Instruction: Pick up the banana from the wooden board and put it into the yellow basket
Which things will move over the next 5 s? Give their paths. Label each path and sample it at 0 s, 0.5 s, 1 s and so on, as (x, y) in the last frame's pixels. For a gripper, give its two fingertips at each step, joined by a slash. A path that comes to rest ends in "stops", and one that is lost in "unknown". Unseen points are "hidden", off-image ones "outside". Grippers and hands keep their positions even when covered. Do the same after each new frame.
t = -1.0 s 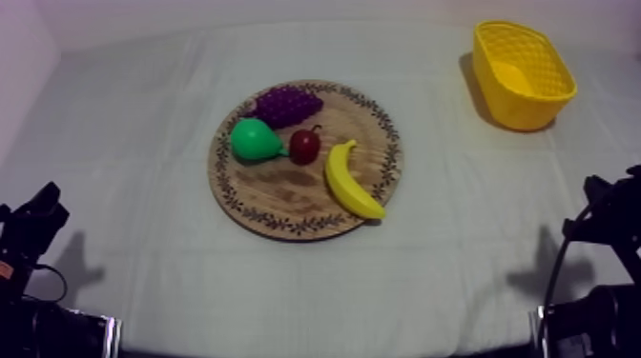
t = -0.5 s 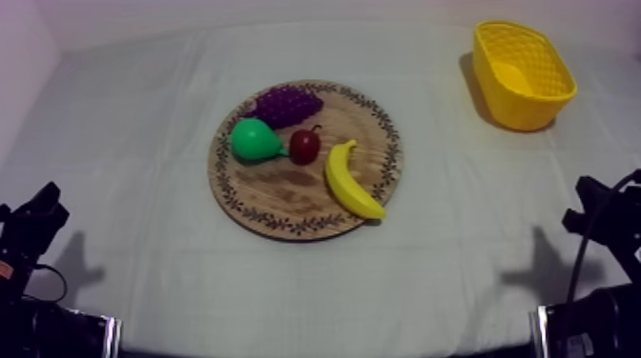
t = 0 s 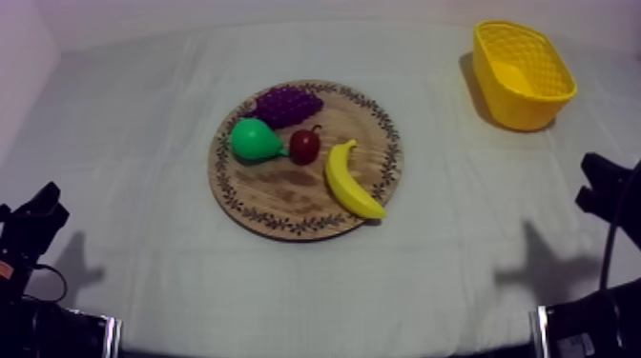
yellow banana: (350, 184) (350, 184) (350, 184) (350, 184) (350, 184) (350, 184) (350, 184) (350, 184) (354, 182) (359, 179) (372, 145)
robot's right gripper: (587, 157)/(587, 157) (552, 97)/(554, 97) (457, 113)/(462, 113) (399, 171)/(424, 160) (368, 207)/(433, 166) (347, 189)/(412, 157) (325, 189)/(386, 159) (310, 185)/(366, 156) (321, 176)/(360, 154) (332, 177)/(358, 160) (340, 167)/(358, 154)

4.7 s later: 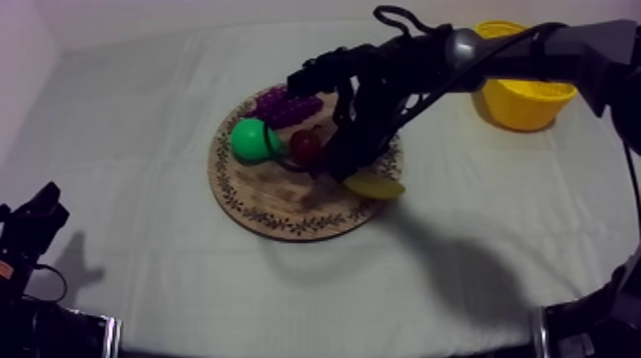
yellow banana: (361, 178) (379, 123) (435, 46) (520, 34) (536, 48) (536, 63) (533, 71) (530, 78) (522, 79) (515, 80) (515, 80)
robot's right gripper: (336, 177)/(356, 162) (346, 137)/(365, 125) (414, 31)/(433, 29) (509, 19)/(526, 22) (530, 45)/(546, 48) (517, 53)/(535, 56) (518, 51)/(541, 56) (553, 55)/(555, 56) (578, 105)/(579, 105) (580, 177)/(581, 177) (584, 186)/(584, 186)

